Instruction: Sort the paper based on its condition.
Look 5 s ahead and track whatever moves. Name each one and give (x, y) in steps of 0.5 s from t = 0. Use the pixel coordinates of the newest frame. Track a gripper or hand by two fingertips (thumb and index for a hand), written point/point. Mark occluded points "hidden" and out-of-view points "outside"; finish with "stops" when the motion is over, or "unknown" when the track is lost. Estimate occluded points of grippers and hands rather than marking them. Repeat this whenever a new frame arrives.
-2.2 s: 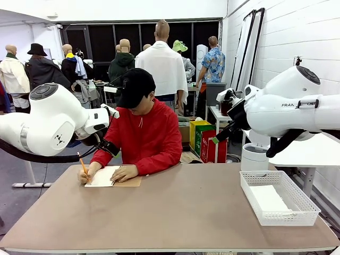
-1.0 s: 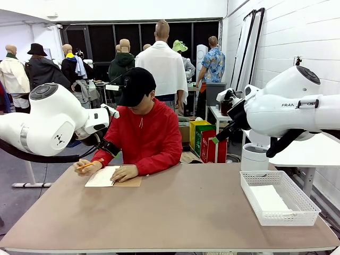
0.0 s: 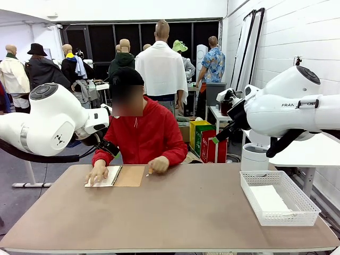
white notebook page: (103, 176) (103, 176) (103, 176) (103, 176) (108, 170) (115, 162) (114, 159) (111, 158) (110, 157) (114, 156) (118, 156)
orange pencil: (152, 169) (155, 172) (158, 175) stops
hand on the left: (106, 177)/(99, 182) (109, 177)/(104, 183) (112, 177)/(108, 185) (115, 178)/(110, 184) (122, 172)/(117, 177) (131, 161)/(128, 164) (129, 161)/(126, 165) (124, 164)/(120, 168) (120, 165)/(117, 170) (124, 158)/(121, 163) (128, 152)/(125, 156)
hand on the right: (150, 166)/(149, 170) (139, 166)/(140, 171) (130, 168)/(131, 173) (123, 175)/(120, 181) (120, 178)/(116, 185) (121, 178)/(116, 185) (121, 178)/(116, 185) (121, 178)/(116, 185) (121, 178)/(116, 185) (120, 179)/(118, 185) (120, 180)/(120, 185)

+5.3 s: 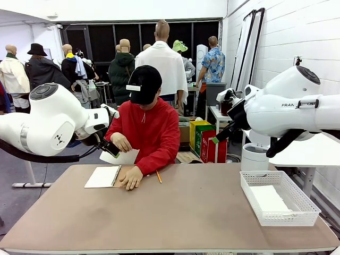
white notebook page: (120, 156) (124, 157) (129, 158) (132, 157) (135, 155) (138, 147) (138, 143) hidden hidden hidden hidden
hand on the left: (130, 148)/(128, 151) (133, 149)/(131, 153) (135, 149)/(134, 154) (137, 150)/(134, 156) (138, 148)/(136, 156) (140, 146)/(143, 155) (140, 143)/(142, 150) (139, 142)/(141, 149) (136, 143)/(141, 150) (135, 141)/(140, 149) (135, 138)/(140, 146)
hand on the right: (120, 180)/(122, 185) (128, 166)/(129, 170) (136, 154)/(136, 157) (139, 152)/(137, 156) (143, 146)/(138, 153) (141, 140)/(139, 146) (146, 137)/(137, 150) (143, 139)/(134, 151) (137, 142)/(132, 150) (136, 142)/(131, 148) (139, 141)/(131, 146)

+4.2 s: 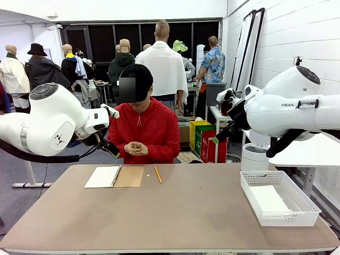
hand on the left: (135, 143)/(141, 150) (135, 140)/(140, 148) (135, 137)/(139, 145) (135, 133)/(139, 142) (132, 135)/(130, 148) (128, 138)/(122, 153) (122, 148)/(118, 158) (116, 158)/(113, 162) (116, 160)/(113, 163) (122, 159)/(117, 164) (122, 161)/(117, 165)
hand on the right: (135, 143)/(131, 149) (137, 142)/(131, 148) (140, 140)/(131, 146) (142, 139)/(131, 144) (137, 143)/(132, 148) (135, 147)/(136, 152) (144, 155)/(148, 160) (153, 163)/(160, 167) (153, 169)/(161, 171) stops
robot's right gripper: (228, 131)/(215, 140) (228, 131)/(215, 140) (228, 131)/(215, 140) (228, 131)/(215, 140) (228, 131)/(215, 140) (228, 131)/(215, 140) (228, 131)/(215, 140) (228, 131)/(215, 140) (227, 131)/(214, 140) (207, 141)/(196, 153) (188, 155)/(179, 168)

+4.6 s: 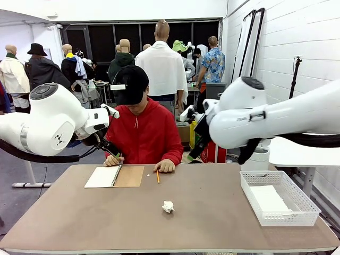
hand on the left: (123, 159)/(118, 164) (122, 162)/(117, 165) (120, 165)/(116, 167) (119, 167)/(115, 169) (122, 163)/(118, 165) stops
hand on the right: (154, 171)/(160, 172) (154, 170)/(160, 171) (154, 169)/(160, 171) (154, 168)/(160, 171) (141, 155)/(148, 159) (126, 165)/(128, 169) (124, 166)/(122, 171) stops
robot's right gripper: (201, 143)/(191, 156) (187, 157)/(178, 171) (186, 158)/(178, 172) (184, 164)/(176, 178) (175, 180)/(168, 194) (172, 190)/(166, 204) (172, 194)/(167, 208) (173, 194)/(168, 208) (172, 195)/(166, 209) (172, 198)/(166, 211) (170, 202)/(166, 211)

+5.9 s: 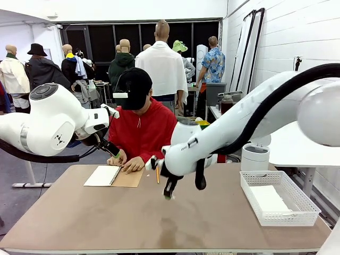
white notebook page: (169, 194) (206, 159) (228, 159) (228, 159) (233, 154) (245, 146) hidden hidden hidden hidden hidden
hand on the left: (123, 162)/(120, 165) (123, 160)/(120, 164) (117, 161)/(113, 164) (117, 161)/(114, 164) (119, 160)/(116, 163) (128, 153)/(126, 156) (130, 153)/(127, 156) (123, 161)/(120, 163) (116, 168)/(113, 170) (116, 166)/(113, 169) (116, 165)/(114, 168)
hand on the right: (124, 166)/(122, 171) (124, 166)/(122, 171) (125, 163)/(124, 166) (125, 161)/(126, 163) (127, 157)/(128, 160) (135, 151)/(134, 158) (133, 153)/(133, 157) (133, 154)/(132, 159) (132, 156)/(132, 160) (130, 157)/(129, 162) (128, 159)/(126, 164)
robot's right gripper: (169, 198)/(168, 200) (203, 161)/(202, 163) (228, 158)/(226, 159) (227, 158)/(225, 159) (235, 152)/(233, 152) (249, 146)/(246, 145) (252, 143)/(250, 143) (257, 147)/(254, 147) (259, 147)/(257, 147) (259, 146)/(255, 146) (264, 146)/(251, 144)

